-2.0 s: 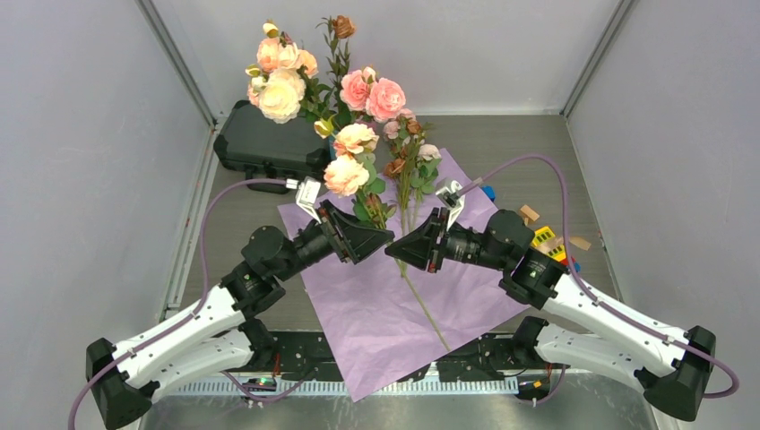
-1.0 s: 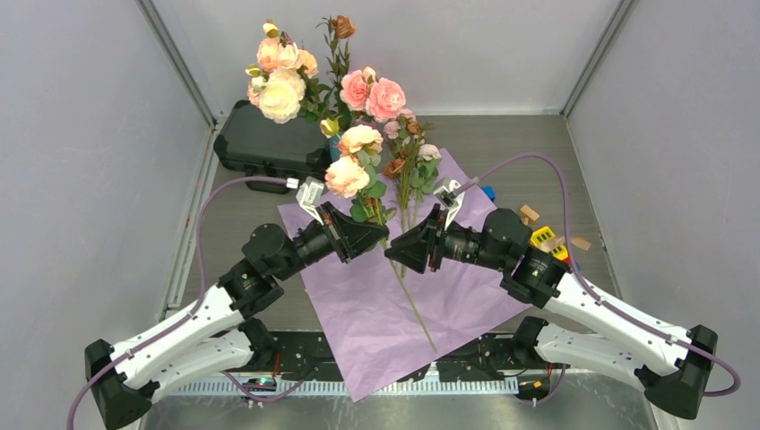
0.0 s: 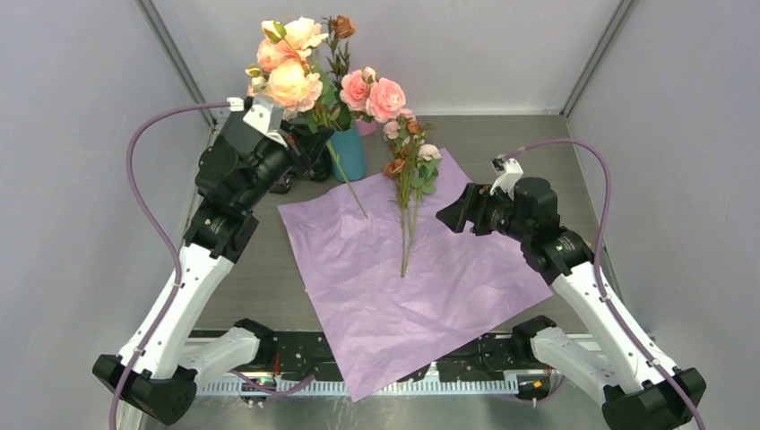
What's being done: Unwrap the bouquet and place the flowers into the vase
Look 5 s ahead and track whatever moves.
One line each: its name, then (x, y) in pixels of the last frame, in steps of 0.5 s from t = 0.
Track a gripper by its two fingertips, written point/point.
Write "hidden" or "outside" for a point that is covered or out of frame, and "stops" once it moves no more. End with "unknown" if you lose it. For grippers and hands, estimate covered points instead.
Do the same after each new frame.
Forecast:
peach rose stem: (304, 88) (307, 61) (317, 45) (327, 43) (329, 41) (328, 40) (327, 44) (327, 49) (327, 58) (328, 66) (329, 68)
robot's left gripper: (331, 126)/(332, 127) (330, 87)/(332, 87) (334, 51)/(335, 52) (338, 51)/(340, 52) (337, 51)/(338, 52) (335, 46)/(337, 47) (337, 59)/(338, 60) (338, 72)/(339, 73) (340, 85)/(342, 86) (342, 97)/(343, 98) (343, 99)/(346, 101)
robot's right gripper: (438, 214)/(461, 213) (446, 221)/(469, 221) (449, 224)/(471, 224) (451, 226)/(473, 225) stops

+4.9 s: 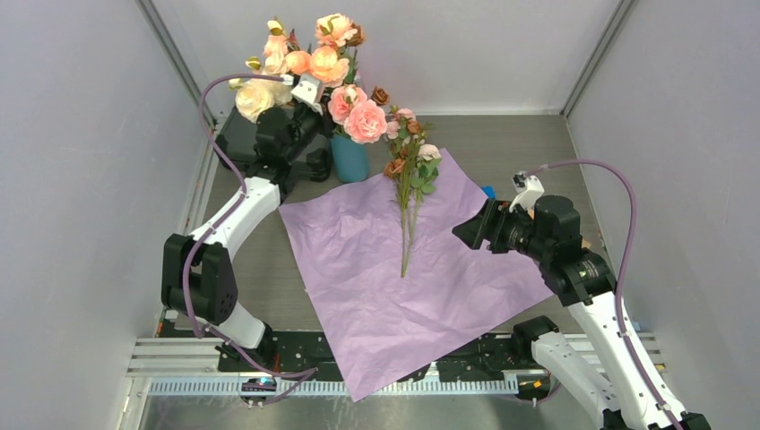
robot's left gripper: (343, 100)/(345, 101) (340, 101)/(350, 106) (335, 100)/(356, 111) (324, 93)/(357, 109) (321, 109)/(352, 125) (309, 159)/(340, 175) (306, 202)/(337, 211) (294, 205)/(328, 212) stops
robot's right gripper: (455, 229)/(476, 229) (455, 229)/(477, 230) (455, 229)/(477, 230) (456, 232)/(477, 232) (457, 235)/(478, 235) (460, 240)/(480, 243) (443, 234)/(461, 241) (415, 202)/(427, 208) (411, 204)/(420, 208) (413, 202)/(417, 204) (422, 200)/(424, 201)

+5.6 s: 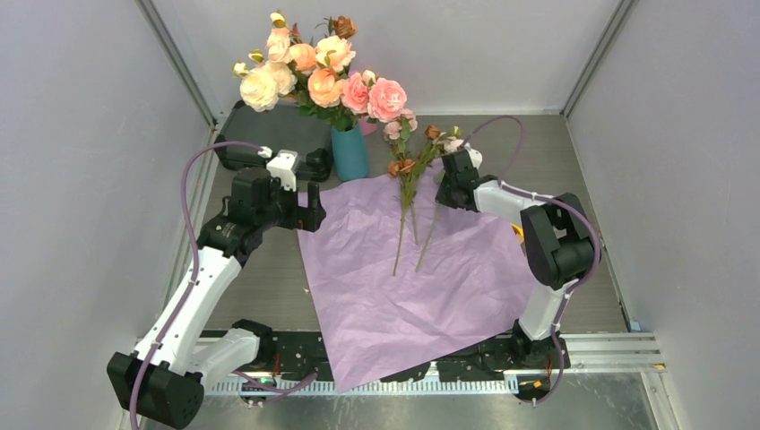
pale pink rose stem: (447, 176) (464, 166) (479, 154) (463, 142) (421, 123) (374, 130) (357, 132) (349, 130) (321, 117) (294, 103) (276, 88)
robot's left gripper: (291, 205)/(325, 212) (291, 205)/(325, 212) (289, 204)/(323, 212) (318, 205)/(345, 216) (377, 197)/(391, 211) (386, 170)/(395, 183) (387, 171)/(390, 174) (387, 172)/(388, 173) (375, 170)/(376, 170) (331, 132)/(333, 133) (310, 95)/(312, 96)
robot's right gripper: (440, 199)/(443, 200) (458, 196)/(460, 197) (478, 186)/(480, 187) (459, 191)/(462, 191) (424, 188)/(426, 187) (390, 195)/(392, 193) (382, 205)/(384, 202) (382, 206)/(384, 203) (381, 210)/(402, 189) (427, 186)/(455, 180) (462, 176)/(488, 181)

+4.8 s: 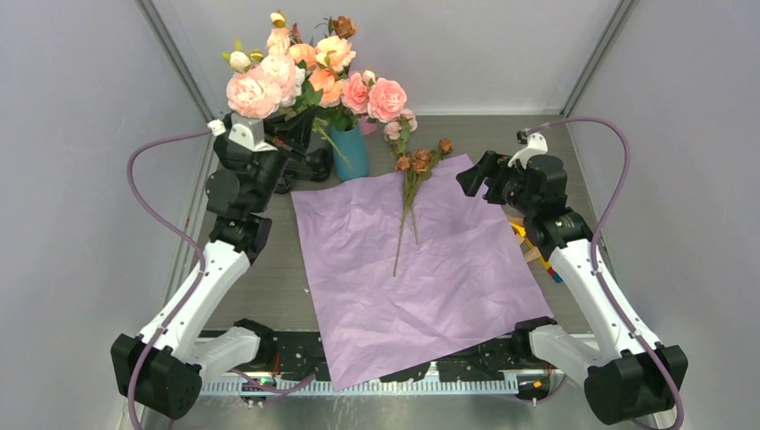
pale pink rose stem: (274, 94) (281, 76) (290, 74) (299, 78) (306, 85) (314, 91) (321, 97) (325, 104) (327, 111) (327, 116) (325, 118)
robot's left gripper: (312, 104)/(313, 104) (316, 77)/(318, 77) (319, 69)/(321, 70) (323, 75)/(325, 76) (328, 86)/(329, 87) (334, 96)/(335, 96) (340, 105)/(342, 105) (341, 112)/(343, 113) (339, 118)/(349, 121) (334, 125)/(355, 131) (320, 138)/(348, 144)

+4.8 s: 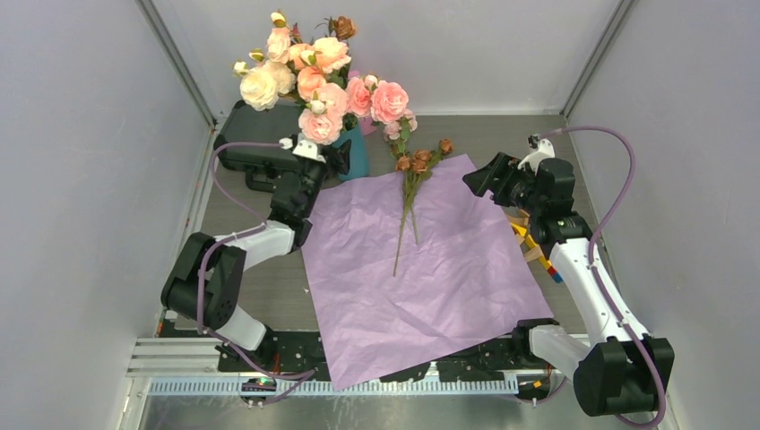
robot's left gripper: (323, 132)/(350, 139) (307, 147)/(342, 151) (290, 169)/(325, 169) (296, 193)/(327, 195) (286, 201)/(319, 204) (281, 201)/(315, 203) stops
robot's right gripper: (466, 177)/(488, 184) (465, 180)/(487, 186) (463, 189)/(482, 197) (440, 211)/(459, 217) (415, 227)/(434, 231) (401, 220)/(418, 223) (399, 216)/(411, 219) (399, 211)/(408, 213) (400, 210)/(409, 211) stops

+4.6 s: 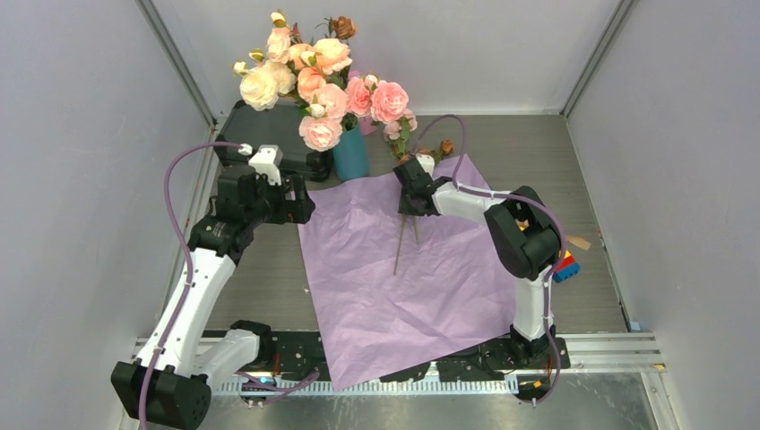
brown rose stem: (417, 179) (414, 175) (420, 164) (440, 129) (417, 102) (373, 104) (349, 118) (338, 125) (349, 123) (364, 111) (371, 93)
robot's left gripper: (279, 202)/(314, 204) (279, 202)/(314, 204) (280, 203)/(314, 206) (302, 206)/(331, 211) (347, 185)/(366, 196) (375, 165)/(387, 177) (368, 161)/(374, 167) (370, 163)/(371, 164) (377, 166)/(378, 167) (381, 139)/(382, 140) (379, 108)/(380, 110)
robot's right gripper: (403, 209)/(410, 210) (406, 209)/(408, 210) (410, 195)/(412, 195) (427, 184)/(429, 184) (416, 162)/(419, 161) (373, 190)/(374, 188) (366, 206)/(366, 204) (366, 207)/(367, 205) (365, 208)/(378, 190) (418, 172)/(442, 167) (452, 166)/(476, 170)

